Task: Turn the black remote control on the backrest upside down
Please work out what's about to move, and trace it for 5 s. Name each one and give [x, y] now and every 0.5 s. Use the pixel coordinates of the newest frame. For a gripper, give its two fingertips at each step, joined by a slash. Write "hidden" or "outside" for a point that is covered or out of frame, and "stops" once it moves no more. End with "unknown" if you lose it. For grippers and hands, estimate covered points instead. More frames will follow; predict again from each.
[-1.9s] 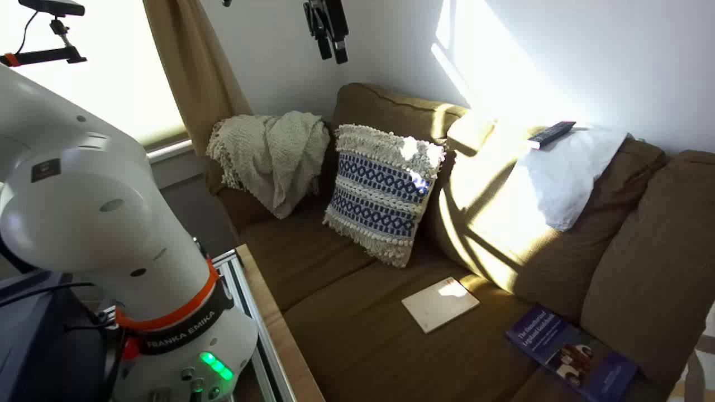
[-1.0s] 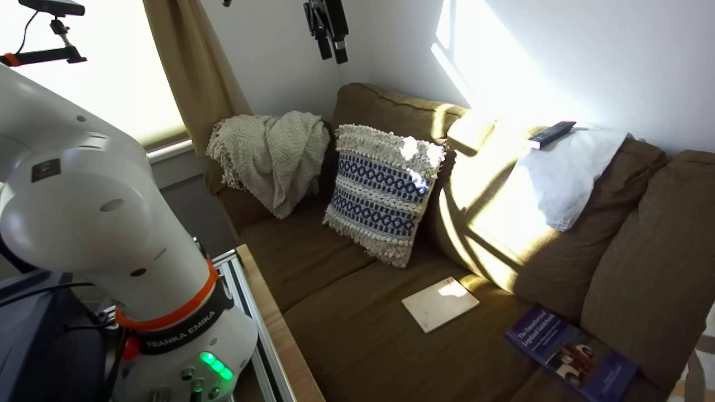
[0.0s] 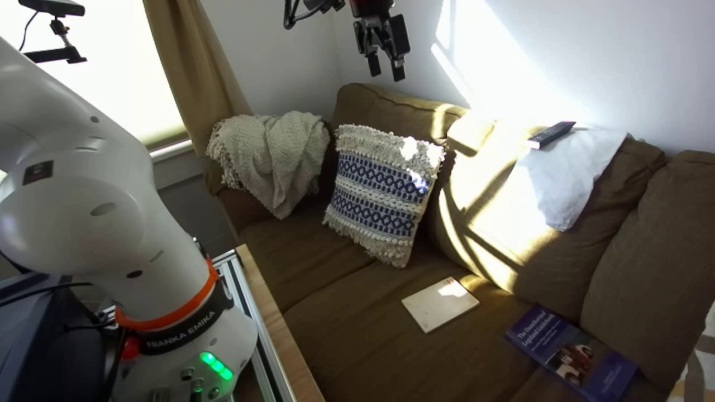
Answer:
gripper: [400, 80]/[378, 76] [421, 96]/[396, 91] [433, 102]/[407, 96] [481, 113]/[449, 105] [517, 118]/[482, 112] [519, 115]/[485, 110] [522, 125]/[487, 119] [536, 142]/[499, 137] [550, 145]/[512, 145] stops

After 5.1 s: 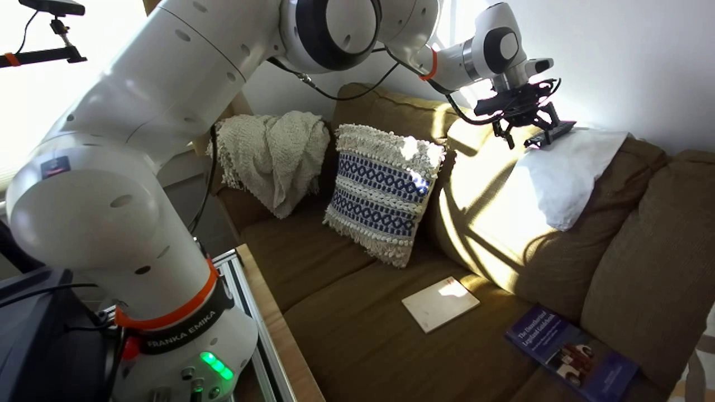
gripper: [550, 143]/[515, 149] [557, 142]/[521, 150] [553, 139]/[518, 150] [554, 137]/[520, 150] [554, 140]/[521, 154] [557, 132]/[526, 149] [553, 137]/[538, 145] [556, 137]/[549, 141] [556, 137]/[548, 140] [547, 135]/[539, 136] [541, 139]/[533, 138]

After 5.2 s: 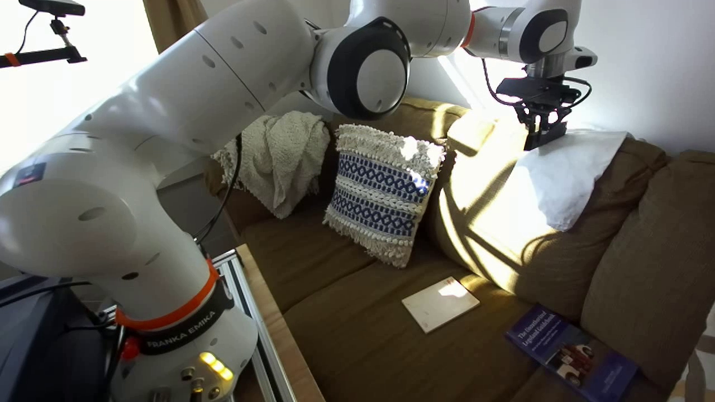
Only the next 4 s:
black remote control: [545, 136] [548, 141] [553, 142] [553, 141] [554, 143] stops
gripper: [541, 142]/[534, 140] [546, 147]/[538, 145] [551, 149]/[543, 147] [548, 146]/[540, 143] [549, 151]/[541, 148] [562, 158]/[540, 148] [571, 161]/[537, 145] [575, 130]/[538, 118] [587, 86]/[545, 83]

